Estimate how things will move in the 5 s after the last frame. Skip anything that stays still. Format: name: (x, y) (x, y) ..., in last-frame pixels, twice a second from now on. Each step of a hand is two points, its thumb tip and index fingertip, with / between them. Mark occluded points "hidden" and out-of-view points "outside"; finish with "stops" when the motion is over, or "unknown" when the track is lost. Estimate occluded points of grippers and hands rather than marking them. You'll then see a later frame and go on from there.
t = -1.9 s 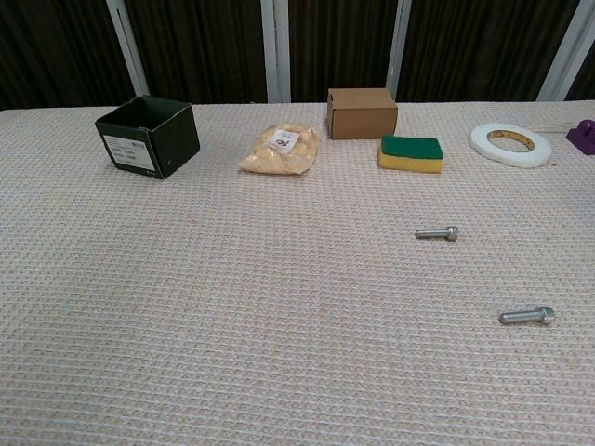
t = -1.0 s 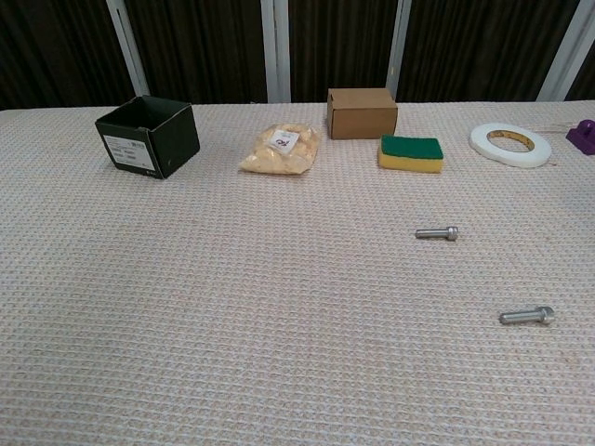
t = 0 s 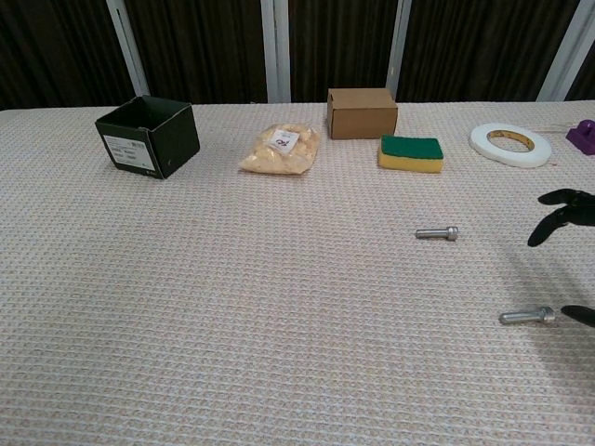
silver bolt: (528, 316) (528, 316) (528, 316) (528, 316) (528, 316) (529, 319) (532, 320) (529, 313) (523, 301) stops
right robot hand: (563, 309)/(531, 243) (531, 319)/(512, 280) (529, 332)/(515, 298) (520, 334)/(510, 307) (510, 330)/(507, 309) (510, 329)/(509, 312) (511, 326)/(512, 311) (511, 316)/(512, 300) (513, 303)/(515, 288) (521, 296)/(523, 284) (522, 300)/(518, 286)

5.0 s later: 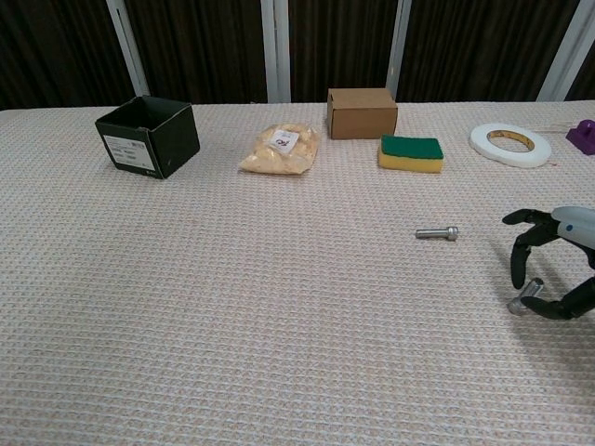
right robot hand: (522, 300)/(518, 286) (514, 294)/(500, 268) (481, 282)/(461, 230) (448, 272)/(428, 207) (424, 262)/(412, 203) (419, 252)/(416, 216) (416, 250)/(414, 218) (415, 241)/(414, 220) (417, 239)/(418, 224) (421, 240)/(423, 228) (425, 241)/(428, 229)

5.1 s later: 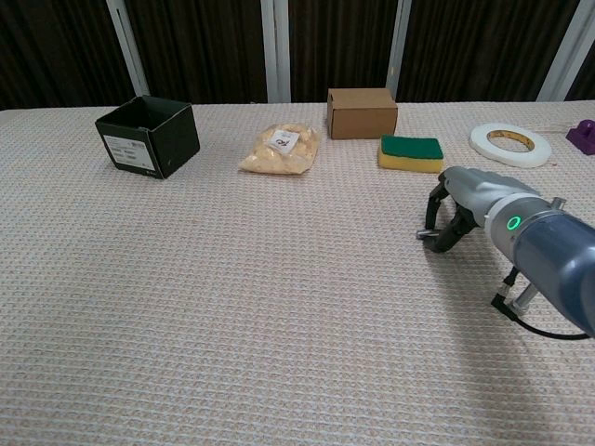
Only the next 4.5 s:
silver bolt: (438, 233) (437, 236) (432, 235) (427, 229) (421, 221) (418, 215) (420, 218) stops
right robot hand: (426, 242)/(430, 230) (425, 243)/(429, 231) (419, 242)/(423, 230) (415, 233)/(419, 221) (412, 222)/(416, 212) (411, 214)/(416, 207) (415, 217)/(419, 208) (420, 217)/(420, 205) (416, 218)/(413, 198) (416, 214)/(412, 177)

